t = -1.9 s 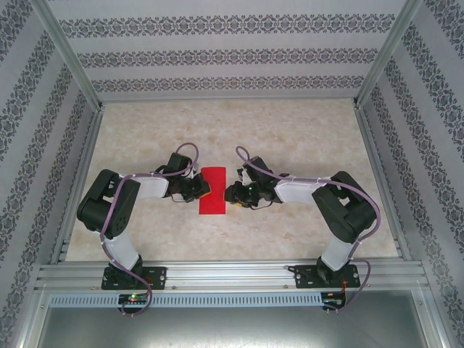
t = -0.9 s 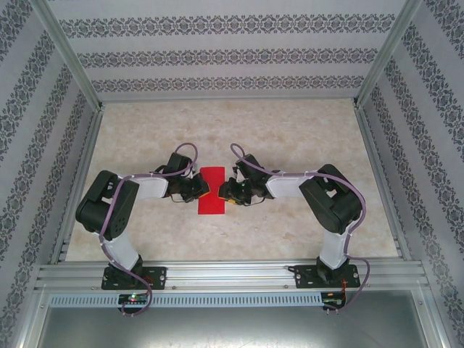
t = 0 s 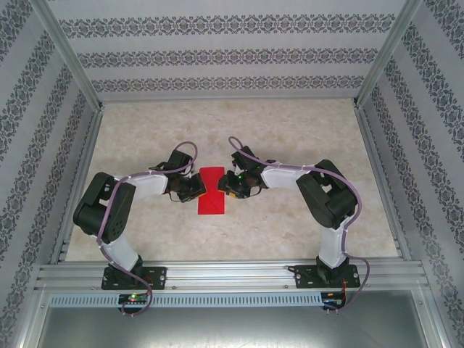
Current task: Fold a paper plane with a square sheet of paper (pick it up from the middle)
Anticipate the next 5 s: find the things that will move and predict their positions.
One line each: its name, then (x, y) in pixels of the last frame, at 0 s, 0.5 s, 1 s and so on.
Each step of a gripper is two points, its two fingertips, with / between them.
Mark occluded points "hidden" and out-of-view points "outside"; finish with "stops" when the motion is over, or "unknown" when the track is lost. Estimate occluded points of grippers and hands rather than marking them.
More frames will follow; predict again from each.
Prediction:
red sheet of paper: (212, 191) (211, 190) (211, 189) (214, 187) (241, 168) (266, 161) (270, 166) (249, 190) (243, 196) stops
robot's left gripper: (204, 193)/(205, 192) (205, 193)/(205, 193) (205, 193)/(205, 193) (204, 189)/(205, 188) (188, 172)/(188, 171) (174, 173)/(178, 171) (172, 175)/(178, 171) (166, 174)/(173, 170) (166, 175)/(173, 171) (170, 177)/(177, 173) (173, 180)/(181, 176)
robot's right gripper: (220, 190)/(227, 193) (218, 190)/(224, 193) (216, 190)/(221, 194) (218, 194)/(220, 195) (243, 176)/(243, 176) (272, 169)/(272, 169) (272, 170)/(272, 170) (250, 192)/(253, 191) (226, 191)/(235, 192) (233, 199)/(236, 201) (225, 196)/(227, 198)

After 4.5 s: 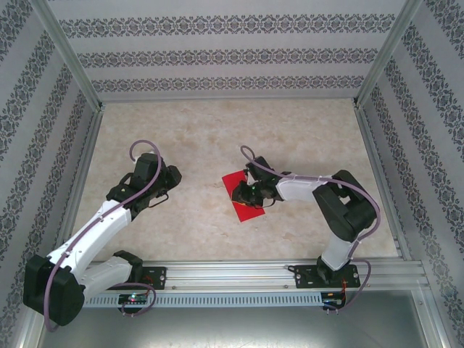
red sheet of paper: (243, 196) (240, 195) (236, 194) (235, 194) stops
robot's left gripper: (170, 177)/(177, 173) (173, 180)/(181, 176) (199, 179)/(205, 176) (226, 182)/(230, 181) (227, 182)/(231, 181) (226, 187)/(229, 186) (226, 188)/(229, 187) (225, 189)/(229, 189) (218, 186)/(224, 186) (224, 200)/(236, 205) (235, 215)/(246, 227)
robot's right gripper: (233, 200)/(236, 201) (225, 196)/(227, 198) (237, 183)/(242, 187) (246, 197)/(253, 201) (242, 197)/(249, 202) (242, 196)/(248, 200) (243, 190)/(248, 193) (241, 192)/(243, 194) (240, 195)/(240, 195) (241, 194)/(242, 195) (241, 191)/(243, 193)

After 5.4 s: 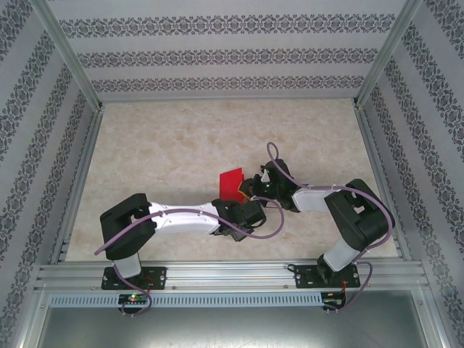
robot's left gripper: (234, 214)/(244, 229) (236, 214)/(238, 218) (232, 214)/(233, 214) (232, 212)/(233, 212) (233, 211)/(233, 211) (229, 209)/(230, 209) (224, 207)/(224, 207) stops
robot's right gripper: (239, 189)/(240, 191) (239, 190)/(240, 192) (244, 189)/(247, 192) (249, 181)/(254, 184) (237, 184)/(239, 185) (237, 190)/(239, 190) stops

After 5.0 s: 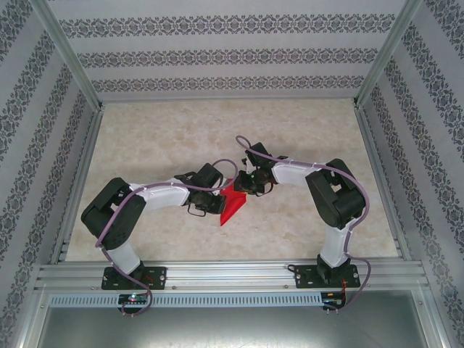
robot's right gripper: (236, 190)/(239, 191) (246, 184)/(248, 185) (229, 208)/(229, 208) (227, 216)/(227, 217) (224, 219)/(224, 219) (222, 220)/(222, 220) (223, 222)/(223, 222) (227, 214)/(227, 214) (228, 216)/(228, 216) (234, 205)/(234, 205) (234, 209)/(234, 209)

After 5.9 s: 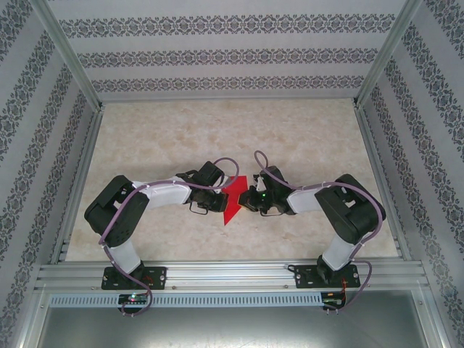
robot's right gripper: (238, 203)/(238, 203) (243, 197)/(244, 197) (246, 197)/(246, 197) (244, 197)/(245, 197) (244, 191)/(245, 192) (242, 195)/(243, 196) (242, 199)/(243, 200) (242, 197)/(243, 197) (243, 198)/(244, 199) (245, 198)/(246, 198) (246, 194)/(247, 195)

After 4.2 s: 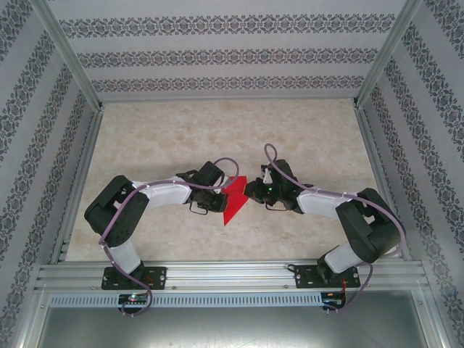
robot's right gripper: (244, 192)/(245, 193) (245, 198)/(246, 198) (244, 195)/(245, 196) (242, 193)/(243, 193) (236, 204)/(236, 204) (231, 207)/(232, 207) (229, 212)/(229, 212) (226, 220)/(226, 220) (223, 220)/(223, 220) (224, 222)/(225, 222) (235, 200)/(236, 200)

